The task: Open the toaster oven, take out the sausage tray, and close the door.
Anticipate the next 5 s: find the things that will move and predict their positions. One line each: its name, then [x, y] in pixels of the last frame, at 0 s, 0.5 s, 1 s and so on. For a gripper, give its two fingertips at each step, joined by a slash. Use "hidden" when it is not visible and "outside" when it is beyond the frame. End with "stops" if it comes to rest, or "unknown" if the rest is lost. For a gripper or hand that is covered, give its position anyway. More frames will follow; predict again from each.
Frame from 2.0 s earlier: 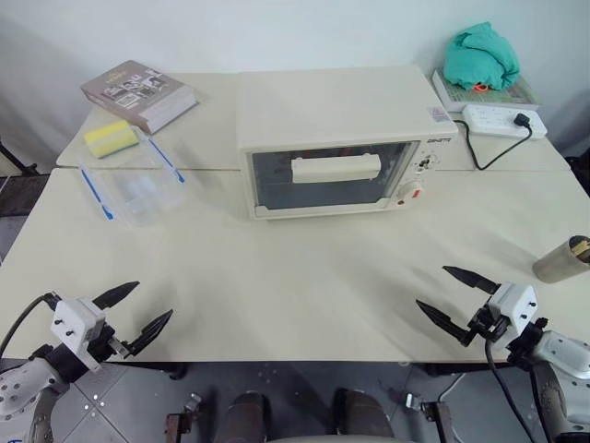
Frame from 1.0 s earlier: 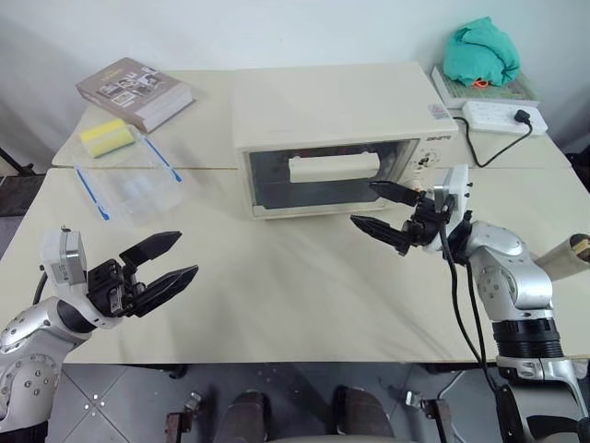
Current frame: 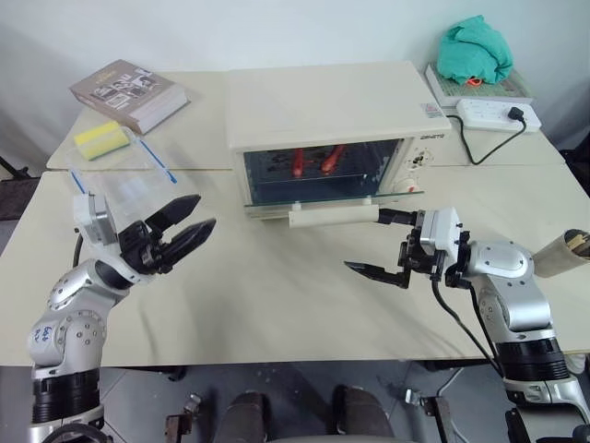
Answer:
glass toaster oven door with white handle: [323, 202] [326, 209] [332, 233] [327, 245] [325, 248] [321, 249] [321, 249] [321, 249] [321, 249] [321, 249] [326, 247]
metal baking tray: [309, 154] [311, 154] [317, 153] [313, 154] [311, 154] [305, 153] [305, 153] [305, 152] [304, 158] [310, 185] [328, 206]
red sausage: [299, 156] [300, 156] [306, 155] [302, 156] [300, 156] [292, 155] [292, 155] [292, 153] [292, 160] [298, 187] [314, 209]
red sausage: [336, 152] [339, 152] [346, 152] [341, 152] [338, 152] [330, 151] [330, 151] [330, 150] [330, 155] [337, 183] [356, 202]
left gripper: [201, 196]/[217, 219] [263, 184]/[263, 187] [283, 220]/[284, 225] [278, 237]/[282, 247] [226, 229]/[246, 260] [208, 232]/[234, 262] [213, 232]/[239, 262] [215, 232]/[240, 262] [221, 230]/[246, 261] [206, 232]/[230, 264] [198, 234]/[218, 269]
right gripper: [363, 212]/[343, 261] [369, 221]/[349, 269] [389, 238]/[370, 281] [413, 212]/[385, 251] [348, 163]/[329, 202] [326, 163]/[319, 188] [335, 161]/[330, 178] [330, 165]/[328, 173] [328, 173]/[328, 178] [337, 203]/[338, 208] [358, 223]/[360, 228]

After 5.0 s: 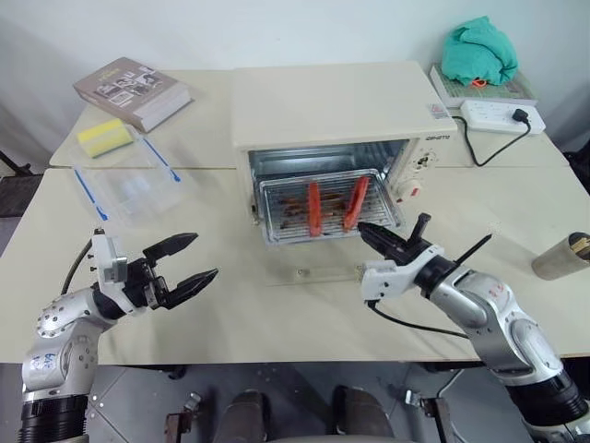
glass toaster oven door with white handle: [326, 247] [326, 247] [326, 247] [326, 247] [326, 247] [326, 247] [326, 247] [327, 242] [329, 212] [330, 182] [335, 177]
metal baking tray: [328, 206] [325, 230] [314, 238] [311, 240] [301, 249] [255, 266] [183, 283] [149, 284] [180, 292] [210, 299] [260, 298]
red sausage: [314, 209] [310, 234] [301, 242] [298, 244] [287, 253] [243, 271] [177, 288] [145, 291] [172, 297] [198, 302] [249, 302]
red sausage: [356, 202] [353, 222] [339, 228] [338, 231] [329, 240] [283, 252] [210, 258] [161, 260] [199, 270] [237, 280] [294, 293]
left gripper: [198, 234]/[218, 269] [242, 230]/[254, 236] [276, 236]/[271, 243] [276, 244]/[274, 249] [265, 254]/[263, 259] [221, 275]/[219, 281] [155, 300]/[154, 306] [126, 308]/[127, 315] [151, 308]/[151, 314] [176, 307]/[174, 314] [223, 299]/[221, 305]
right gripper: [358, 223]/[360, 228] [357, 244]/[359, 248] [348, 248]/[349, 253] [345, 249]/[347, 254] [355, 257]/[356, 279] [389, 262]/[385, 286] [437, 252]/[438, 254] [389, 258]/[389, 260] [399, 242]/[399, 246] [408, 227]/[408, 231] [429, 257]/[429, 260]

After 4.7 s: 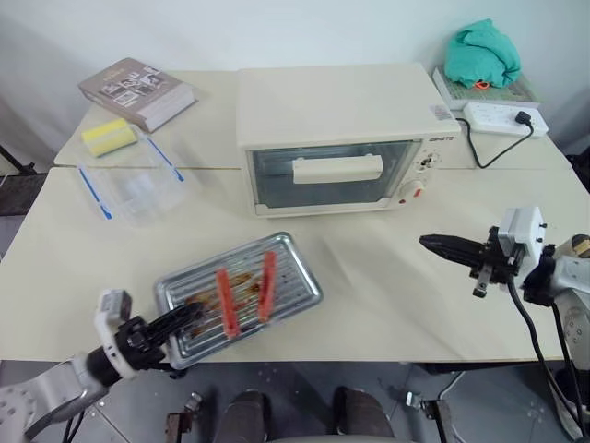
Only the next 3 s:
glass toaster oven door with white handle: [330, 176] [338, 177] [343, 177] [341, 177] [337, 177] [333, 178] [329, 178]
metal baking tray: [240, 299] [274, 297] [296, 297] [295, 301] [293, 303] stops
red sausage: [227, 303] [264, 301] [287, 301] [287, 305] [284, 307] [281, 307] [279, 307]
red sausage: [267, 286] [312, 298] [339, 308] [336, 313] [333, 314] [330, 314] [328, 315]
left gripper: [204, 304]/[202, 310] [237, 296]/[234, 301] [258, 292]/[255, 296] [262, 292]/[257, 298] [234, 290]/[235, 306] [186, 289]/[197, 317] [147, 287]/[167, 326]
right gripper: [419, 238]/[419, 241] [436, 269]/[436, 272] [446, 289]/[446, 292] [446, 291]/[446, 294] [440, 287]/[436, 301] [429, 279]/[420, 312] [420, 273]/[407, 321]

